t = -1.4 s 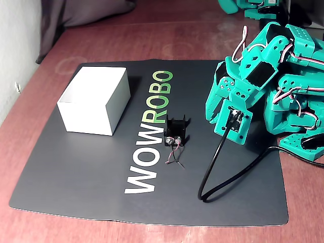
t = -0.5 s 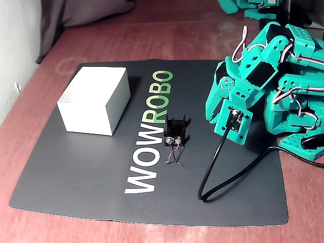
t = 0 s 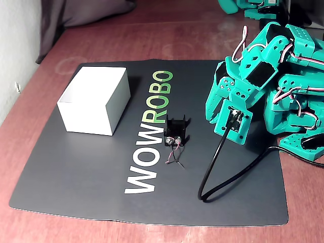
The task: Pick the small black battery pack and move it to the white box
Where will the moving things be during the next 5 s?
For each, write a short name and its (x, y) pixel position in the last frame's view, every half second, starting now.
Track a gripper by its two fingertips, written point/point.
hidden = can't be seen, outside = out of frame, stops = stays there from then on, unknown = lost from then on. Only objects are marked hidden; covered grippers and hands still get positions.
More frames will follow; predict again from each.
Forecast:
gripper: (209, 120)/(208, 120) (209, 120)/(208, 120) (209, 120)/(208, 120) (209, 120)/(208, 120) (209, 120)/(208, 120) (209, 120)/(208, 120) (209, 120)/(208, 120) (209, 120)/(209, 120) (210, 120)/(210, 120) (191, 106)/(191, 106) (183, 115)/(183, 115)

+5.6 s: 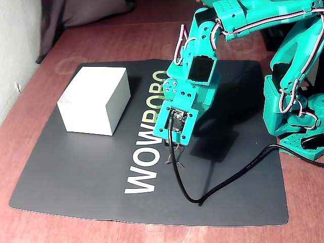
small black battery pack: (175, 132) (175, 132) (175, 132) (175, 132) (175, 132) (175, 132) (177, 133) (181, 134) (178, 134) (173, 133) (136, 103)
gripper: (181, 130)/(181, 130) (181, 131)/(172, 127) (181, 132)/(171, 126) (188, 131)/(179, 125) (183, 133)/(173, 128) (185, 140)/(174, 135) (193, 146)/(182, 143) (193, 146)/(187, 144) (198, 146)/(195, 145) (197, 144)/(193, 143) (156, 123)/(153, 122)

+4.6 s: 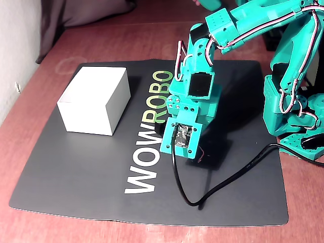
small black battery pack: (172, 133) (127, 96) (83, 58) (70, 55) (78, 75) (78, 80) (83, 87) (91, 98) (95, 102) stops
gripper: (190, 142)/(186, 141) (140, 113)/(137, 111) (83, 63)/(80, 61) (82, 64)/(80, 62) (92, 88)/(89, 87) (93, 93)/(91, 91) (93, 93)/(85, 88) (83, 70)/(76, 63) (125, 66)/(117, 59) (181, 97)/(173, 92) (198, 113)/(192, 110)

